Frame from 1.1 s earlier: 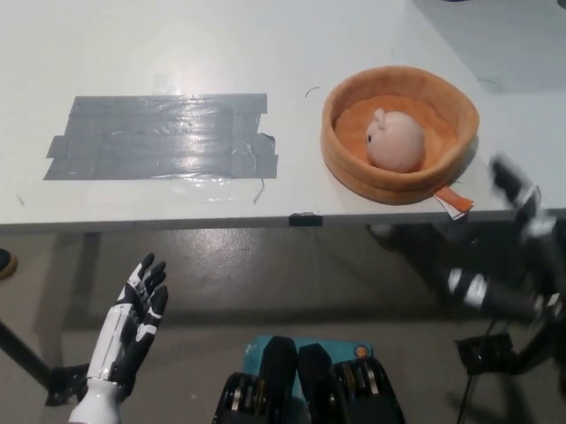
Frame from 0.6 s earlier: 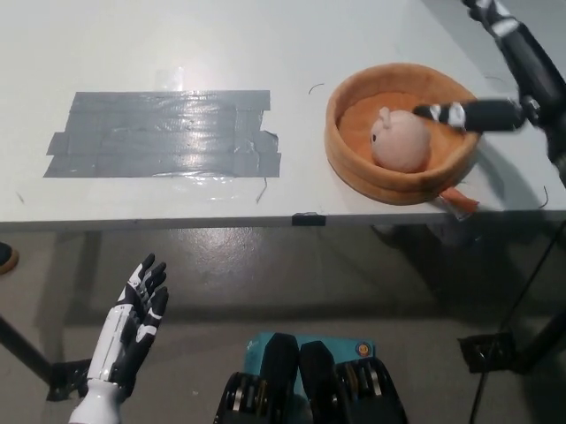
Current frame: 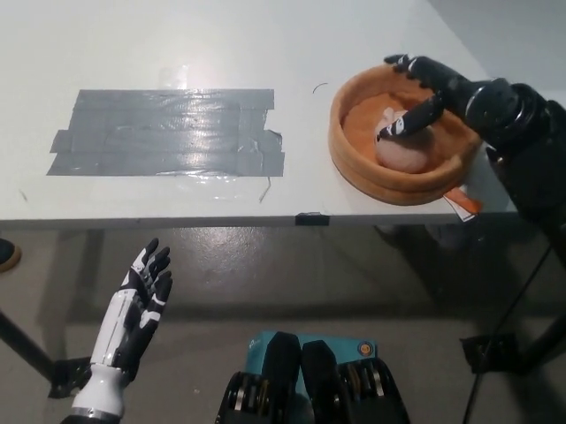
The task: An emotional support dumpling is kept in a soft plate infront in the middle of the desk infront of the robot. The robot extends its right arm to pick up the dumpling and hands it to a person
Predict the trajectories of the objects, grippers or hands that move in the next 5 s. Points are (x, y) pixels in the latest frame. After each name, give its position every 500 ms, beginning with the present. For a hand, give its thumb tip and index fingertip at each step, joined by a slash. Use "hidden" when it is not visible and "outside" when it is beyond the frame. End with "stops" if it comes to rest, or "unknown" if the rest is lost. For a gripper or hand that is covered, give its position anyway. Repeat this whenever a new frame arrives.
pink plush dumpling: (403, 141) (400, 144) (400, 146) (403, 145) (415, 134) (420, 73) (417, 1) hidden (353, 2) (357, 11) (346, 19)
orange soft plate: (404, 133) (404, 133) (404, 133) (407, 133) (413, 127) (415, 118) stops
left robot hand: (169, 273)/(157, 240) (171, 274)/(157, 240) (171, 267)/(159, 234) (171, 252)/(160, 219) (170, 240)/(159, 206) (171, 230)/(159, 196) (173, 221)/(162, 186) (175, 218)/(164, 183) (175, 228)/(164, 195) (176, 233)/(167, 200) (178, 233)/(169, 199)
right robot hand: (378, 135)/(385, 59) (363, 155)/(386, 101) (368, 161)/(381, 117) (388, 167)/(391, 121) (395, 155)/(407, 109) (403, 84)/(424, 57) (409, 0)/(426, 0) outside (343, 0)/(363, 0) (341, 3)/(363, 0) (324, 39)/(349, 0)
human hand: outside outside outside outside outside outside outside (303, 25)/(337, 83) (298, 27)/(336, 81) (311, 13)/(339, 63) (314, 4)/(322, 57)

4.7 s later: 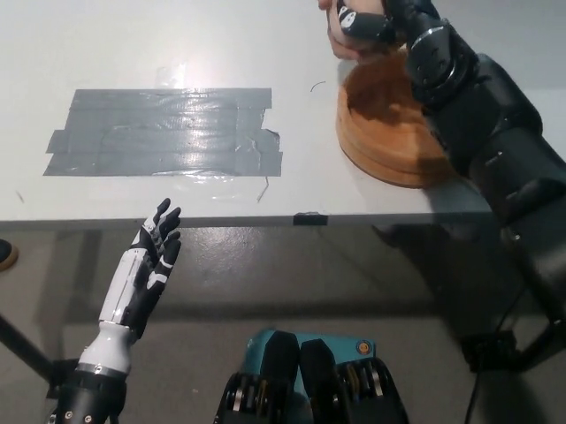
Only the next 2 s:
pink plush dumpling: (359, 17) (338, 20) hidden hidden hidden
right robot hand: (340, 5)/(363, 0) (313, 61)/(341, 0) outside (338, 64)/(396, 0) (365, 197)/(397, 117)
human hand: (322, 6)/(342, 56) (309, 2)/(308, 58) outside outside outside

